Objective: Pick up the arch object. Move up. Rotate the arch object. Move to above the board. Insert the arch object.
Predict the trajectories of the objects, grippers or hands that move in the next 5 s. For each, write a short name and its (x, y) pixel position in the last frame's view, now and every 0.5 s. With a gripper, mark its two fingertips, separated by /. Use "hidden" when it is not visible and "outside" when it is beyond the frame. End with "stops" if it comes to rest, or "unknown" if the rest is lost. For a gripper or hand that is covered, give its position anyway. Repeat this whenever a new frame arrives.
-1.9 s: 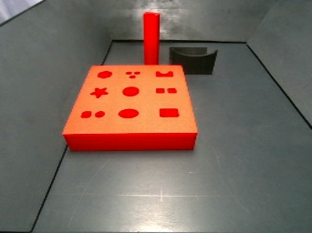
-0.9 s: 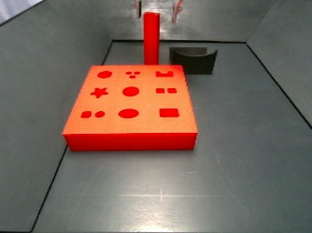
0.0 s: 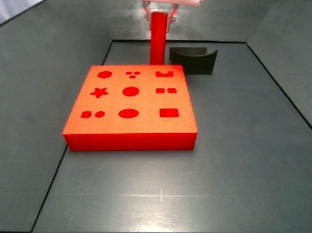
red arch peg: (158, 41) (158, 41) (159, 32) (154, 17) (133, 0) stops
gripper: (167, 32)/(154, 30) (168, 31)/(155, 30) (169, 21)/(155, 19) (164, 5)/(149, 3) outside outside outside outside outside outside outside

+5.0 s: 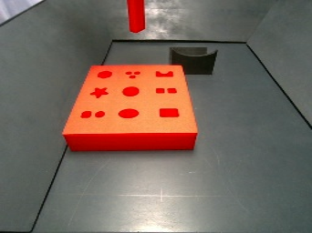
red arch peg: (136, 0) (136, 0) (136, 0) (137, 12) (137, 25) (138, 38) (138, 43) stops
gripper: outside outside outside outside (130, 11)/(145, 12) (126, 33)/(153, 33) (123, 16)/(156, 16) (120, 3)/(154, 1) (121, 4)/outside (125, 6)/outside (130, 6)/outside

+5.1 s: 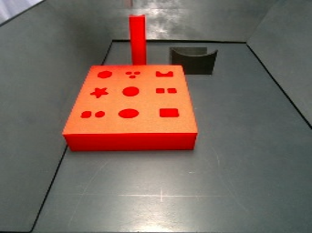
red arch peg: (138, 43) (138, 43) (138, 43) (138, 43) (138, 43) (138, 43) (138, 43) (138, 43) (134, 35) (129, 21) (123, 5)
gripper: (131, 7)/outside (137, 7)/outside (143, 6)/outside (149, 6)/outside (152, 4)/(123, 0) (154, 3)/(121, 2) (153, 6)/(120, 6) (153, 28)/(122, 27) (143, 28)/(129, 28) (137, 6)/(122, 6) outside

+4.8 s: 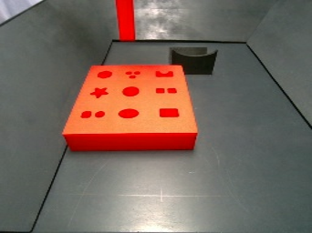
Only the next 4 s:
red arch peg: (125, 9) (120, 0) (123, 0) (128, 0) (144, 2) (152, 13) (160, 24) (166, 34) (165, 40)
gripper: outside outside outside outside outside outside (177, 11)/(158, 11) (176, 21)/(158, 21) (176, 28)/(159, 28)

